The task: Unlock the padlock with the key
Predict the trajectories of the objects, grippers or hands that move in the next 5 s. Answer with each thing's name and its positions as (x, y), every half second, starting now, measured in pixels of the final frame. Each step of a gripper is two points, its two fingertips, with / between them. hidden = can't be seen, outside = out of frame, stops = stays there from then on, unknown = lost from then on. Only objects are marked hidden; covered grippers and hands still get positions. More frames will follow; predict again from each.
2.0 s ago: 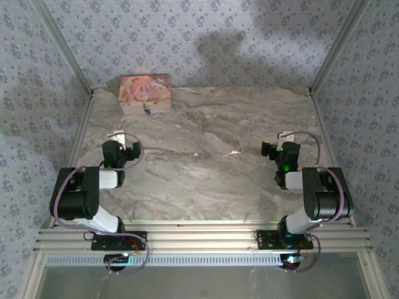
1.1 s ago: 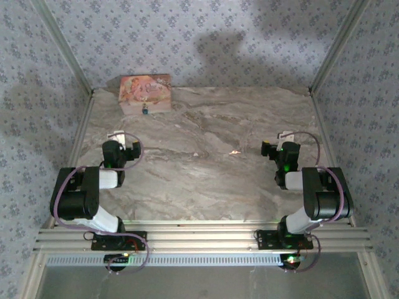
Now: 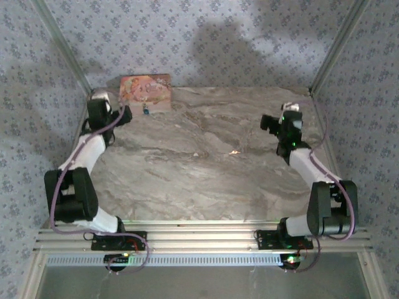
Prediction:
pink illustrated box: (145, 94) (145, 94) (147, 94) (155, 97) (179, 113) (172, 131) (156, 138) (156, 138) (163, 140) (198, 138) (201, 139)
small blue padlock: (146, 110) (146, 110) (148, 110) (158, 113) (188, 127) (181, 145) (166, 155) (165, 156) (169, 159) (196, 158) (199, 159)
robot's left gripper: (105, 117)/(126, 110) (121, 102)/(132, 95) (123, 92)/(135, 88) (135, 99)/(145, 97) (167, 123)/(178, 125) (156, 143)/(169, 144) (139, 150)/(150, 143) (121, 157)/(131, 147) (139, 158)/(146, 151) (168, 147)/(175, 142) (165, 148)/(175, 144)
robot's right gripper: (267, 117)/(289, 121) (233, 125)/(254, 128) (224, 132)/(245, 134) (221, 139)/(242, 141) (221, 137)/(242, 140) (211, 125)/(231, 129) (184, 114)/(201, 116) (172, 125)/(185, 126) (181, 134)/(191, 135) (213, 139)/(225, 141) (217, 140)/(229, 142)

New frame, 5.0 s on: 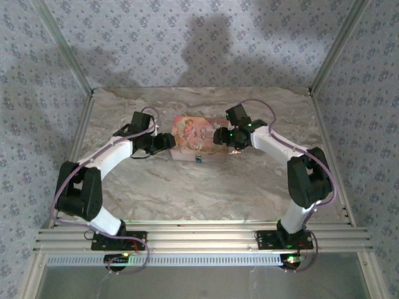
pink illustrated box: (201, 139) (185, 135) (182, 135) stops
small blue padlock: (199, 159) (186, 154) stops
robot's left gripper: (165, 148)/(175, 144) (154, 153)/(164, 148) (153, 152)/(164, 148) (158, 154)/(169, 151) (156, 155)/(168, 152) (155, 155)/(167, 152) (153, 157)/(165, 154) (161, 152)/(172, 149) (179, 149)/(187, 147) (190, 144)/(198, 142) (194, 145)/(201, 143)
robot's right gripper: (217, 140)/(229, 142) (198, 134)/(211, 135) (221, 134)/(236, 136) (232, 148)/(241, 146) (232, 153)/(239, 150) (235, 154)/(238, 153) (236, 161)/(236, 161) (230, 154)/(230, 154) (215, 144)/(215, 144) (206, 147)/(206, 147) (205, 146)/(205, 146)

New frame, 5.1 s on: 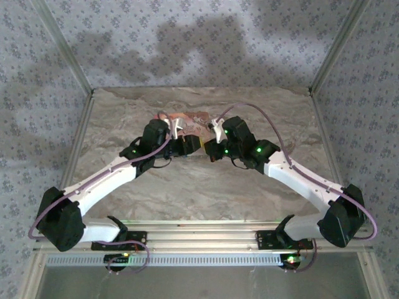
robot's left gripper: (195, 145)/(202, 142) (197, 141)/(203, 139) (192, 148)/(200, 149) (198, 142)/(205, 146) (203, 144)/(208, 148) (209, 145)/(210, 145) (203, 141)/(204, 141) (187, 128)/(187, 128) (189, 130)/(189, 130) (190, 135)/(191, 135) (192, 141)/(192, 141)
robot's right gripper: (205, 146)/(205, 146) (204, 145)/(204, 145) (207, 142)/(207, 142) (208, 140)/(208, 140) (209, 140)/(209, 140) (209, 140)/(209, 140) (204, 137)/(213, 140) (205, 135)/(209, 136) (193, 139)/(196, 139) (200, 135)/(203, 135) (192, 126)/(198, 128)

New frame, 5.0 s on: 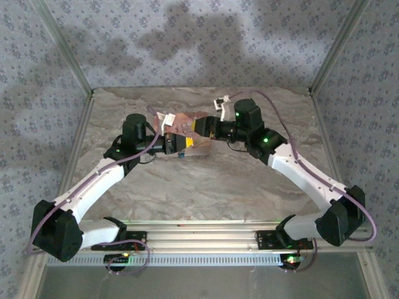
small silver keys: hidden hidden hidden hidden hidden (190, 138) (190, 138) (190, 138) (190, 141) (192, 143) (193, 146)
robot's left gripper: (192, 142)/(192, 142) (191, 145)/(192, 145) (188, 147)/(188, 147) (175, 142)/(180, 144) (185, 145)/(188, 147) (187, 145)/(189, 146) stops
robot's right gripper: (192, 126)/(198, 128) (187, 135)/(195, 137) (185, 141)/(187, 142) (190, 135)/(190, 135) (190, 132)/(190, 132) (190, 132)/(190, 132) (190, 133)/(190, 133) (190, 132)/(190, 132) (193, 135)/(193, 135) (198, 135)/(203, 137) (205, 145)/(211, 142)

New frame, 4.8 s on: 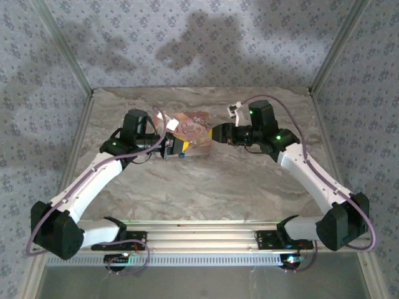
small silver keys: (193, 143) (195, 151) (193, 155) hidden hidden hidden hidden hidden hidden hidden (188, 157)
robot's left gripper: (187, 144)/(188, 144) (188, 150)/(188, 150) (188, 155)/(188, 155) (185, 154)/(185, 154) (165, 141)/(172, 140) (169, 156)/(173, 149) (177, 152)/(180, 144) (180, 150)/(182, 145) (183, 145)/(183, 145) (178, 135)/(178, 135) (187, 146)/(187, 147)
robot's right gripper: (209, 135)/(215, 136) (203, 151)/(208, 145) (195, 158)/(199, 152) (193, 157)/(193, 157) (190, 160)/(190, 160) (189, 150)/(189, 150) (189, 151)/(189, 151) (187, 153)/(187, 153) (183, 161)/(191, 153) (197, 155)/(206, 147) (193, 158)/(197, 151)

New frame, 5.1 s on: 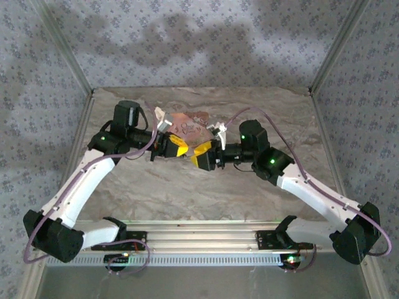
small silver keys: (188, 157) (185, 162) (185, 156) (193, 153) (195, 147) (195, 143) (196, 141) (194, 146) (195, 153) (195, 156) (193, 153)
robot's left gripper: (187, 149)/(187, 149) (189, 152)/(189, 152) (190, 148)/(190, 148) (186, 132)/(190, 137) (188, 140)/(191, 139) (193, 140)/(195, 140) (195, 142)/(195, 142) (192, 148)/(193, 148) (192, 151)/(193, 151) (195, 157)/(195, 158) (189, 151)/(190, 151)
robot's right gripper: (191, 159)/(195, 152) (186, 158)/(187, 156) (186, 155)/(186, 155) (197, 151)/(197, 151) (198, 145)/(198, 145) (198, 143)/(198, 143) (196, 142)/(196, 142) (195, 148)/(198, 147) (202, 144)/(209, 141) (196, 149)/(199, 148) (193, 151)/(195, 150)

